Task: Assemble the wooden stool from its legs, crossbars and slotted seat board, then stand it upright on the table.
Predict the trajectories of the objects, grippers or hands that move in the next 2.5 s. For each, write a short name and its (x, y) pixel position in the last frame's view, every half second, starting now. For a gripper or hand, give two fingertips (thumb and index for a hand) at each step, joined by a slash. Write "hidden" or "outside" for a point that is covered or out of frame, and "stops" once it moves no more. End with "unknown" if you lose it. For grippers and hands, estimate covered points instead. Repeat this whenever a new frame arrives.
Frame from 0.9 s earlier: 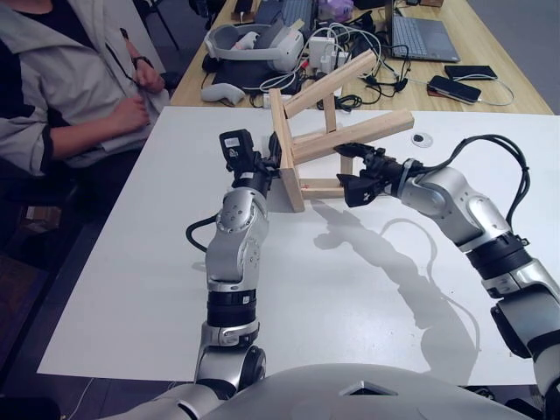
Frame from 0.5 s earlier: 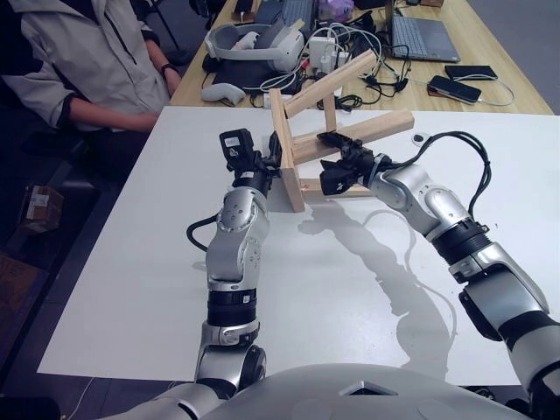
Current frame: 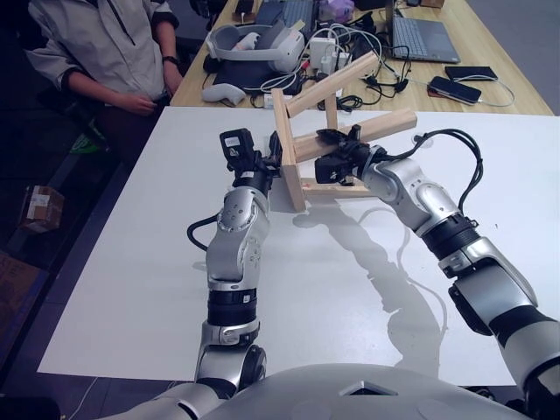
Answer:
wooden stool: (326, 137) (347, 125) (326, 103) (299, 120) (322, 117) (322, 117)
left gripper: (246, 134)/(276, 130) (208, 130)/(237, 120) (208, 130)/(238, 119) (211, 129)/(241, 119) (226, 120)/(256, 112) (246, 130)/(276, 128)
right gripper: (320, 152)/(317, 132) (341, 128)/(343, 109) (344, 108)/(352, 91) (337, 128)/(352, 118) (361, 128)/(382, 122) (384, 127)/(410, 125)
hand on the left: (155, 103)/(153, 110) (170, 102)/(169, 108) (181, 89)/(182, 96) (188, 83)/(189, 91) (215, 24)/(222, 30) (215, 25)/(222, 30)
hand on the right: (170, 91)/(175, 95) (172, 63)/(178, 70) outside outside outside outside

